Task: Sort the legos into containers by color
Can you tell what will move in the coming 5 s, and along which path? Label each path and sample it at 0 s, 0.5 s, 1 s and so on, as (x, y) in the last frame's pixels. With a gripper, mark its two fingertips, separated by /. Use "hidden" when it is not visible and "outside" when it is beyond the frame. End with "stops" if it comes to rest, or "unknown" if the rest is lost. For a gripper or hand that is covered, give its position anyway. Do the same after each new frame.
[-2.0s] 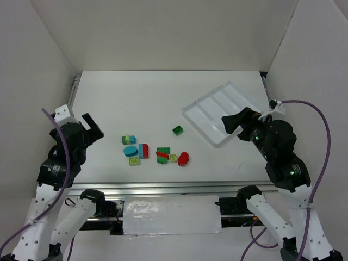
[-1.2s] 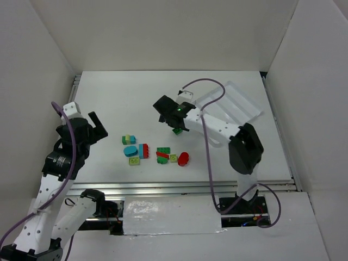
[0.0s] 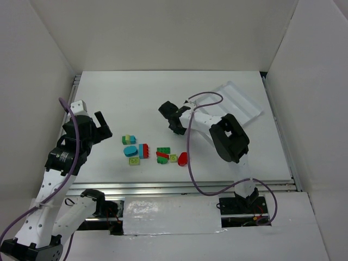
red curved brick: (163, 155) (163, 155) (163, 155) (163, 155) (163, 155) (163, 155) hidden hidden hidden (153, 145) hidden
chunky green brick: (162, 160) (162, 160) (162, 160) (162, 160) (162, 160) (162, 160) (162, 160) hidden hidden (152, 151) (152, 149)
robot's left gripper: (87, 133)/(107, 126) (88, 133)/(108, 126) (88, 133)/(108, 126) (88, 133)/(108, 126) (89, 133)/(109, 126) (89, 133)/(109, 126) (90, 133)/(109, 126) (90, 133)/(109, 126) (94, 133)/(113, 127) (136, 138)/(146, 133) (152, 147)/(158, 144)
robot's right gripper: (177, 129)/(182, 131) (190, 105)/(195, 107) (196, 108)/(203, 112) (174, 119)/(190, 119) (154, 157)/(164, 144) (156, 159)/(164, 147) (158, 161)/(162, 153) (159, 163)/(163, 156) (153, 154)/(157, 147) stops

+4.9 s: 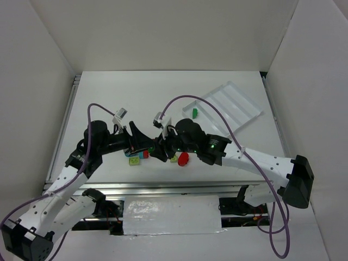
red curved brick: hidden hidden (156, 142) (158, 149) (157, 150) (156, 149) (156, 147) (156, 148) (157, 150) (172, 128) (202, 105)
chunky green brick: (152, 149) hidden hidden (157, 156) (156, 157) (154, 154) (152, 151) (154, 153) (154, 155) (154, 157) (151, 154)
robot's left gripper: (150, 147)/(156, 143) (156, 148)/(160, 146) (155, 144)/(159, 144) (158, 148)/(159, 152) (158, 151)/(159, 155) (156, 149)/(158, 157) (155, 148)/(158, 156) (155, 151)/(156, 155) (155, 152)/(156, 157) (155, 152)/(156, 157) (151, 153)/(154, 157)
robot's right gripper: (150, 154)/(155, 146) (151, 153)/(156, 146) (154, 151)/(163, 138) (166, 161)/(164, 149) (159, 160)/(158, 153) (157, 159)/(156, 155) (156, 156)/(155, 152) (157, 156)/(156, 152) (159, 159)/(157, 152) (161, 147)/(161, 142) (201, 96)/(206, 99)

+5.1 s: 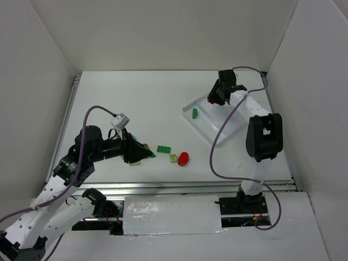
red curved brick: (211, 100) (212, 110) stops
chunky green brick: (150, 153) (162, 131) (191, 120) (204, 124) (203, 124) hidden (203, 124) stops
flat green rectangular brick: (164, 150) (164, 150) (164, 150) (164, 150) (164, 150) (164, 150) (164, 150) (164, 149) (166, 140) (185, 115) (200, 111)
robot's left gripper: (148, 148)/(152, 152) (158, 128)/(164, 129) (195, 113)/(201, 114) (193, 118)/(208, 121) (117, 90)/(136, 83) (91, 132)/(112, 127) (92, 138)/(113, 134) stops
robot's right gripper: (209, 99)/(213, 101) (209, 101)/(219, 107) (220, 93)/(232, 103) (218, 98)/(230, 107) (170, 124)/(185, 120) (155, 149)/(163, 137) (160, 151)/(165, 143) (162, 153)/(166, 146) (163, 143)/(167, 139) (190, 108)/(195, 106) (194, 108)/(206, 107)

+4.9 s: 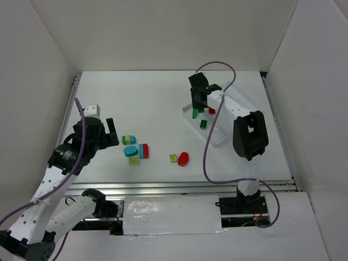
flat green rectangular brick: (201, 108) (198, 119) stops
red oval brick: (183, 159) (183, 159) (183, 159) (183, 159) (184, 160) (202, 139) (221, 111) (222, 117) stops
robot's left gripper: (95, 138)/(115, 135) (94, 138)/(115, 135) (94, 138)/(115, 134) (95, 139)/(115, 135) (95, 139)/(115, 135) (95, 139)/(115, 135) (95, 139)/(115, 135) (95, 139)/(116, 135) (86, 140)/(107, 134) stops
robot's right gripper: (197, 107)/(204, 107) (187, 111)/(204, 110) (180, 144)/(196, 148) (180, 152)/(194, 157) (183, 154)/(190, 158) (196, 140)/(204, 145) (223, 106)/(229, 111) (220, 105)/(231, 113) (157, 111)/(171, 113) (137, 143)/(154, 140) (139, 145)/(154, 143)

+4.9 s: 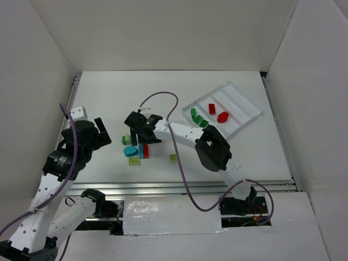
long red brick: (146, 151) (150, 153) (156, 151) (162, 133) (159, 132) (158, 135) (159, 134) (160, 135) (161, 136) (166, 135) (194, 114)
long blue brick: (141, 151) (145, 153) (151, 151) (157, 133) (154, 132) (153, 134) (153, 132) (155, 133) (155, 134) (154, 133) (144, 125)
robot's left gripper: (84, 140)/(105, 133) (84, 140)/(105, 133) (88, 140)/(109, 134) (126, 141)/(140, 141) (145, 139)/(155, 140) (150, 139)/(155, 139) (149, 137)/(154, 138) (153, 138)/(156, 141) (153, 139)/(155, 143) (153, 139)/(155, 143) (144, 130)/(149, 133)
robot's right gripper: (138, 144)/(154, 142) (145, 147)/(152, 146) (152, 146)/(160, 146) (157, 121)/(165, 121) (152, 122)/(161, 122) (150, 124)/(158, 124) (156, 124)/(168, 125) (156, 133)/(159, 129) (158, 138)/(158, 133) (161, 137)/(160, 135) (180, 121)/(183, 121)

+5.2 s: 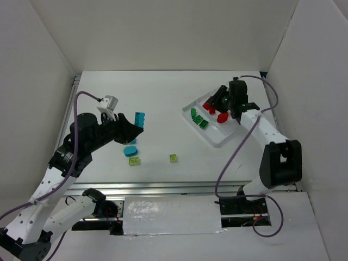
long red brick: (208, 103) (235, 121) (230, 122) stops
long blue brick: (139, 121) (131, 129) (132, 132) (137, 134) (150, 140) (159, 136) (203, 91) (225, 96) (226, 99) stops
robot's left gripper: (136, 127)/(142, 129) (128, 137)/(135, 138) (128, 138)/(135, 140) (135, 139)/(141, 141) (150, 146)/(152, 151) (150, 147)/(151, 153) (111, 133)/(130, 133) (103, 140)/(122, 140) (107, 140)/(127, 141) (95, 141)/(115, 138) (75, 148)/(95, 137)
robot's right gripper: (206, 103)/(211, 106) (234, 120)/(239, 124) (228, 119)/(234, 123) (211, 106)/(222, 114) (155, 145)/(155, 136) (151, 142)/(150, 138) (213, 86)/(218, 90) (226, 93)/(230, 97) (223, 94)/(231, 104) (193, 77)/(208, 86) (127, 146)/(144, 142)

